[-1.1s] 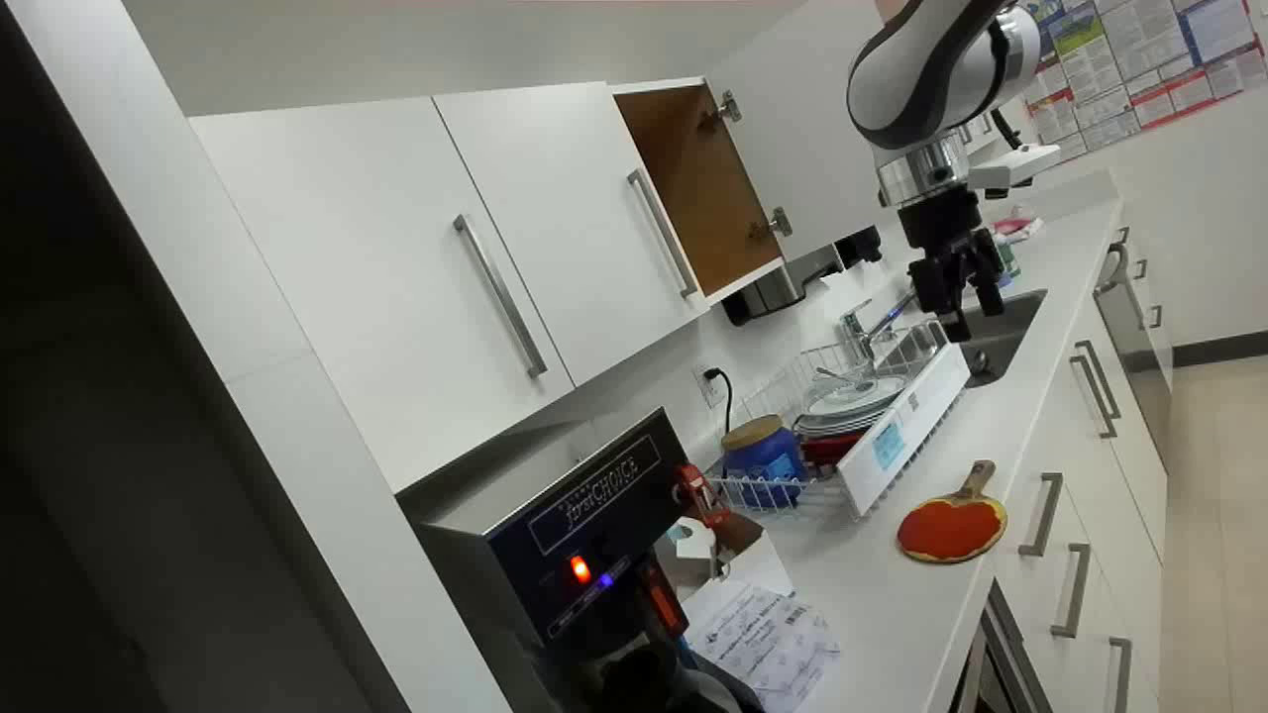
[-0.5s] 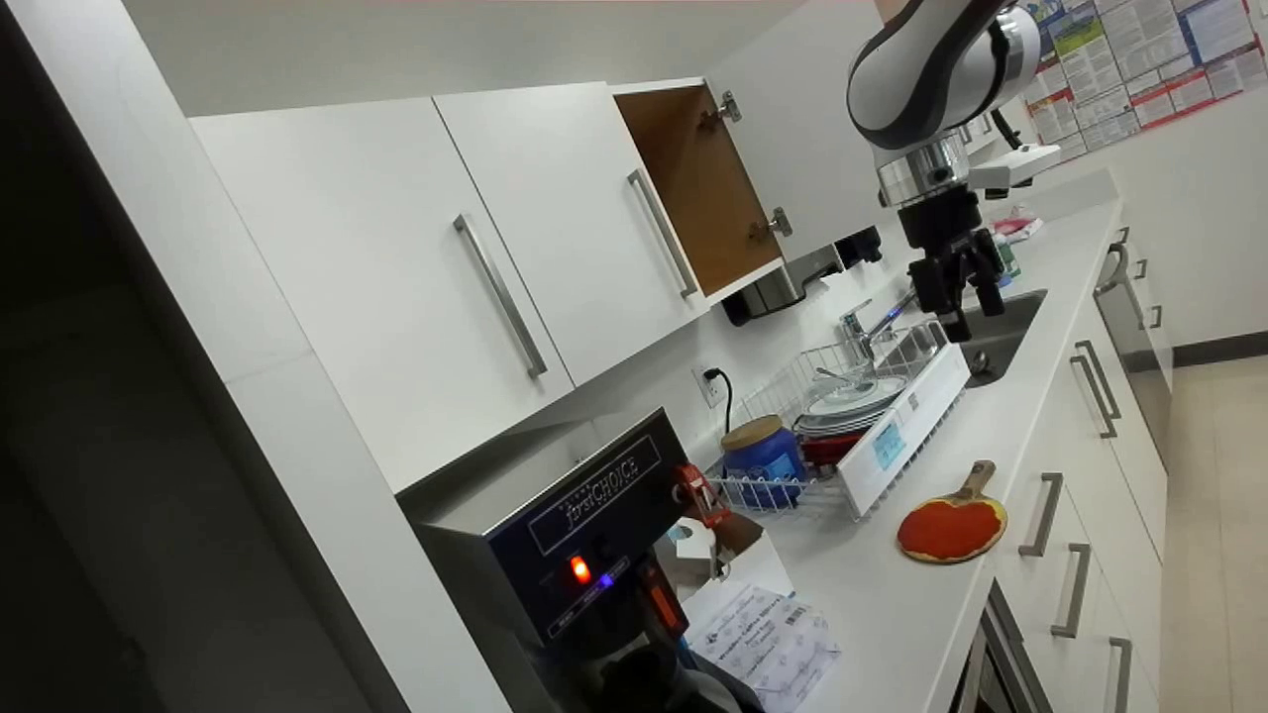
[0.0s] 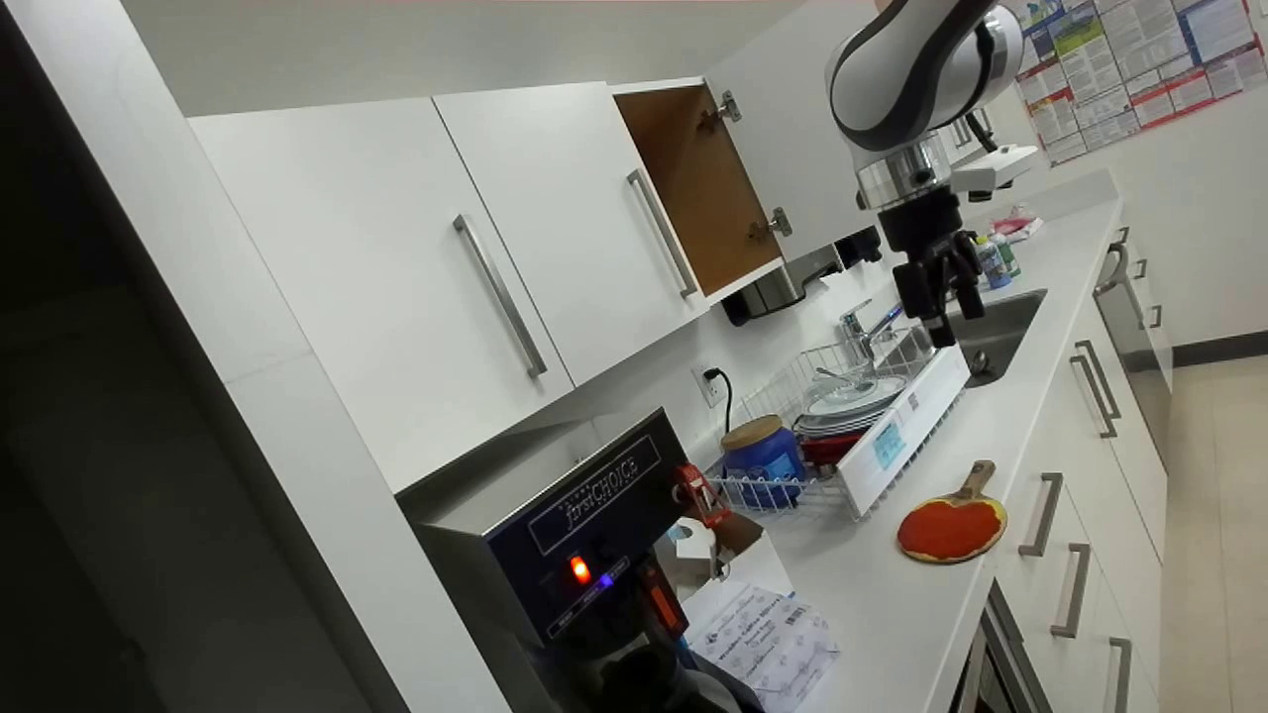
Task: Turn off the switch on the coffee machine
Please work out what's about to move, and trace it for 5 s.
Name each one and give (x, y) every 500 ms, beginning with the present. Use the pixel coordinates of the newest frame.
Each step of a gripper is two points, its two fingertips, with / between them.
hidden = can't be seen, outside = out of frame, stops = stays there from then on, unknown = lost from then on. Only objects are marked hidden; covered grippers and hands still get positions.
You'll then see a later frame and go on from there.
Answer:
gripper: (973, 318)/(947, 344) (941, 366)/(919, 396) (924, 398)/(904, 427) (895, 413)/(870, 444) (833, 465)/(811, 489) (773, 513)/(773, 513) (710, 537)/(710, 537) (645, 568)/(645, 569) (611, 592)/(611, 592) stops

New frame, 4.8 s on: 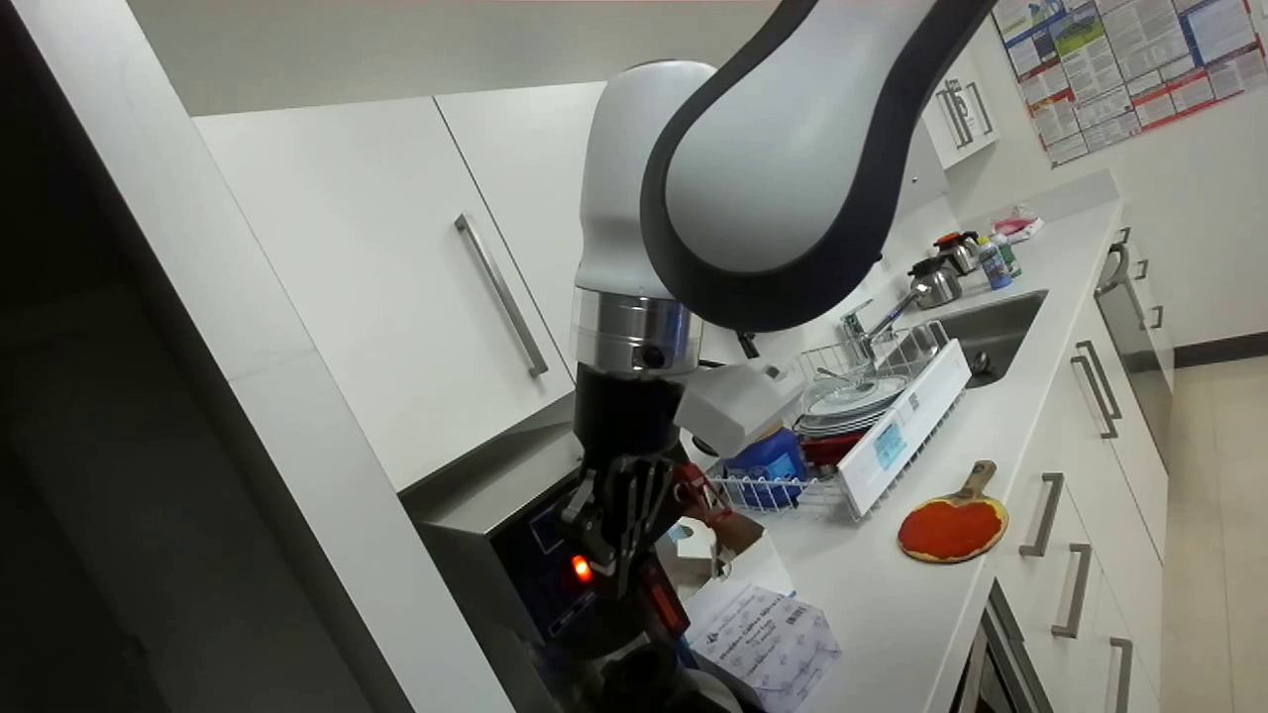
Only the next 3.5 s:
gripper: (611, 592)/(611, 592) (611, 590)/(610, 591) (605, 587)/(604, 587) (602, 572)/(601, 572) (597, 574)/(597, 574) (601, 581)/(601, 581) (598, 597)/(597, 598) (630, 618)/(629, 619)

